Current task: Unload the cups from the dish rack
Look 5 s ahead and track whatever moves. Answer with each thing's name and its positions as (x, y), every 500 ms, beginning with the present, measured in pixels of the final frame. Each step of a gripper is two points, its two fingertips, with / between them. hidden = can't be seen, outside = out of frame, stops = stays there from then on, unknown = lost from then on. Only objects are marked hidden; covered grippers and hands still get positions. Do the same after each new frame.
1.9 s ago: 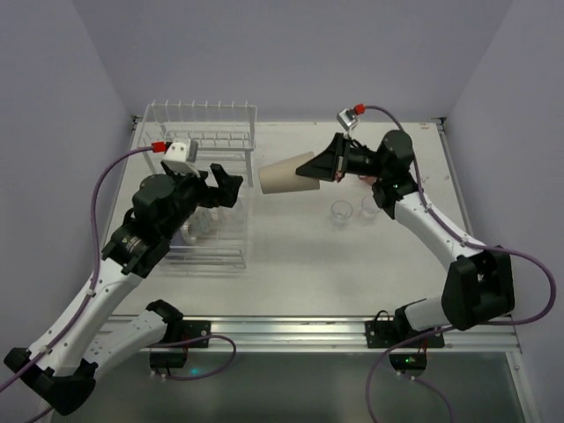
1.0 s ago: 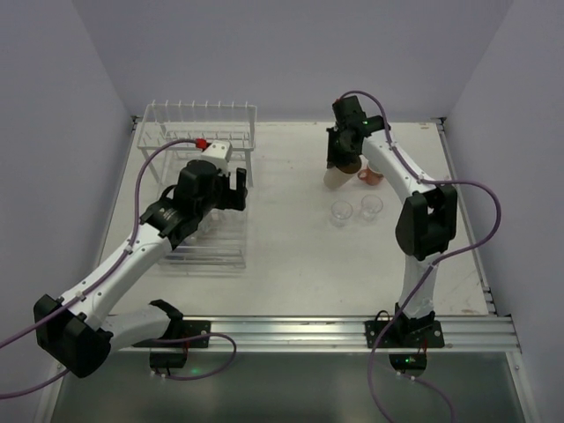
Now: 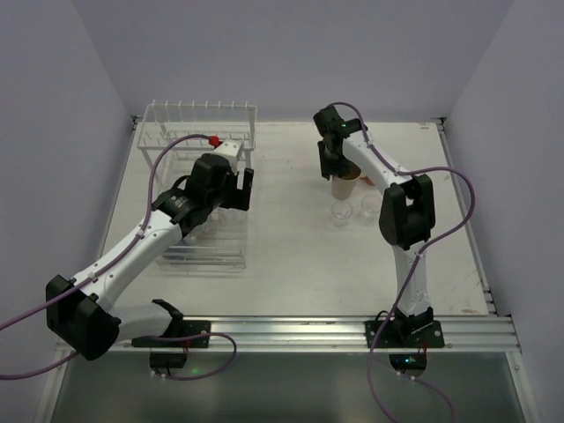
large clear tumbler: (231, 208) (231, 208) (231, 208) (231, 208) (231, 208) (231, 208) (227, 194) (241, 188) (259, 193) (262, 189) (265, 188)
robot's left gripper: (221, 188)/(250, 195) (217, 189)/(247, 195) (219, 195)/(246, 201) (216, 198)/(242, 203) (219, 200)/(243, 205) (221, 201)/(242, 205) (216, 186)/(238, 189) (221, 172)/(242, 179) (243, 181)/(258, 191) (246, 178)/(261, 189) (249, 183)/(262, 192)
robot's right gripper: (330, 178)/(339, 177) (330, 171)/(347, 169) (348, 164)/(369, 163) (350, 175)/(370, 175) (349, 178)/(369, 178) (348, 180)/(369, 180) (319, 180)/(349, 179) (305, 182)/(317, 186) (298, 177)/(294, 182) (280, 192)/(274, 199) (272, 190)/(272, 190)

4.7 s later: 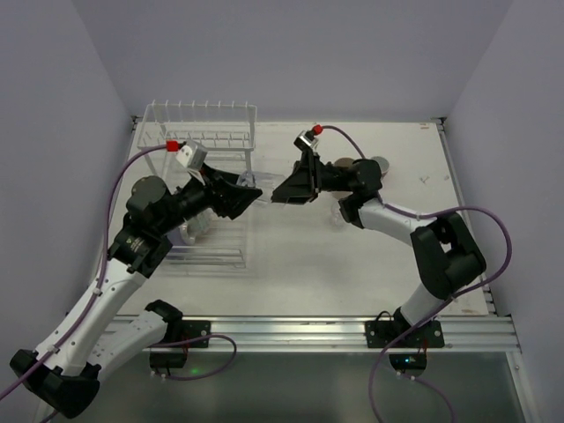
large clear tumbler: (263, 188) (266, 188) (268, 187) (295, 177) (311, 182) (318, 187) stops
robot's left gripper: (247, 178)/(261, 190) (248, 183)/(263, 193) (204, 169)/(236, 173) (159, 202)/(195, 195) (148, 215)/(184, 207) (145, 220)/(182, 212) (157, 214)/(192, 211) (159, 202)/(193, 198) (173, 199)/(206, 199) stops
robot's right gripper: (273, 193)/(270, 198) (272, 190)/(272, 190) (269, 190)/(269, 190) (284, 178)/(285, 178) (298, 186)/(299, 185) (307, 191)/(307, 191) (306, 192)/(311, 191) (300, 196)/(316, 192) (301, 179)/(319, 175) (302, 188)/(320, 183) (302, 188)/(321, 184)

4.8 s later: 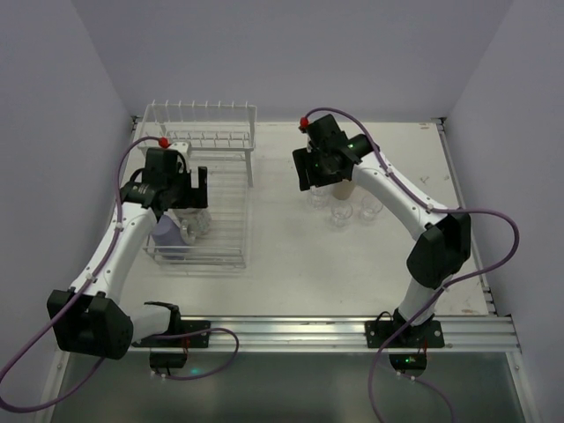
floral mug with orange interior: (194, 219) (194, 219) (195, 219) (200, 218) (209, 206) (230, 201) (243, 202) (248, 201) (253, 204) (259, 213) (291, 216)
robot's left gripper: (174, 200)/(206, 200) (174, 206)/(206, 206) (179, 206)/(207, 206) (182, 205)/(211, 205) (187, 192)/(216, 193) (213, 191)/(233, 198) (224, 188)/(239, 198) (228, 193)/(241, 203) (232, 195)/(243, 205) (196, 169)/(221, 174) (160, 175)/(194, 170)
robot's right gripper: (302, 187)/(321, 183) (302, 189)/(320, 185) (303, 193)/(321, 189) (299, 196)/(328, 189) (287, 195)/(307, 193) (271, 201)/(274, 202) (271, 195)/(266, 205) (265, 192)/(263, 197) (265, 190)/(265, 190) (272, 203)/(272, 203) (284, 202)/(284, 202)

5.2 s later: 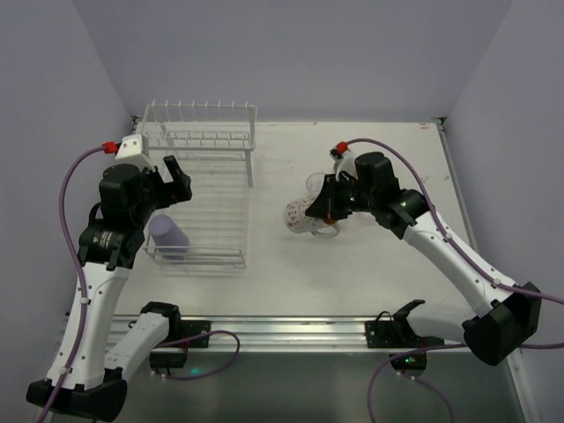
floral mug with orange interior: (310, 216) (359, 232) (365, 236) stops
lavender cup: (169, 237) (169, 237) (169, 237) (169, 237) (169, 237) (172, 238) (178, 237) (184, 232) stops
robot's left gripper: (154, 185)/(189, 178) (144, 200)/(179, 190) (141, 211)/(177, 202) (143, 222)/(178, 214) (146, 226)/(181, 218) (153, 231)/(184, 224) (163, 238)/(189, 231) (170, 232)/(193, 226) (170, 231)/(197, 224) (168, 223)/(197, 216) (167, 221)/(196, 214)
robot's right gripper: (307, 212)/(308, 212) (345, 229)/(345, 229) (350, 237)/(350, 237) (342, 234)/(359, 231) (344, 220)/(362, 217) (347, 220)/(365, 216) (344, 220)/(363, 217) (343, 221)/(361, 218) stops

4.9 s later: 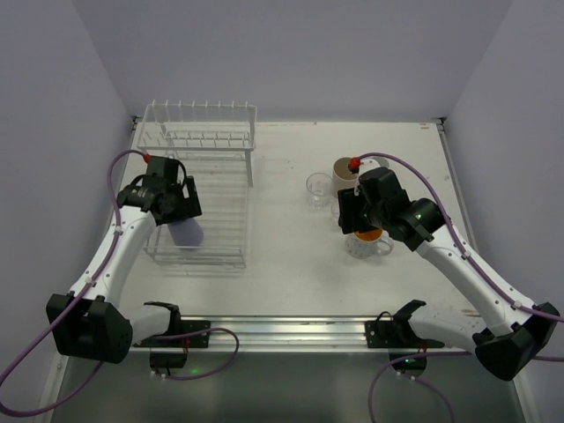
lavender cup: (185, 230) (186, 229) (200, 200) (239, 192) (252, 196) (256, 195) (265, 196) (301, 185) (331, 222) (336, 230) (333, 232)
robot's left gripper: (167, 221)/(196, 214) (171, 219)/(193, 215) (180, 193)/(201, 188) (215, 185)/(228, 185) (231, 191)/(238, 193) (236, 194)/(241, 195) (236, 194)/(246, 197) (200, 178)/(226, 180) (192, 188)/(220, 187) (187, 193)/(216, 191) (186, 194)/(216, 192)
robot's right gripper: (340, 222)/(358, 218) (340, 222)/(358, 218) (309, 224)/(335, 216) (288, 212)/(297, 210) (289, 207)/(284, 209) (275, 197)/(271, 198) (272, 202)/(272, 202) (302, 188)/(302, 188) (320, 226)/(321, 226) (323, 232)/(324, 232) (319, 234)/(320, 234)

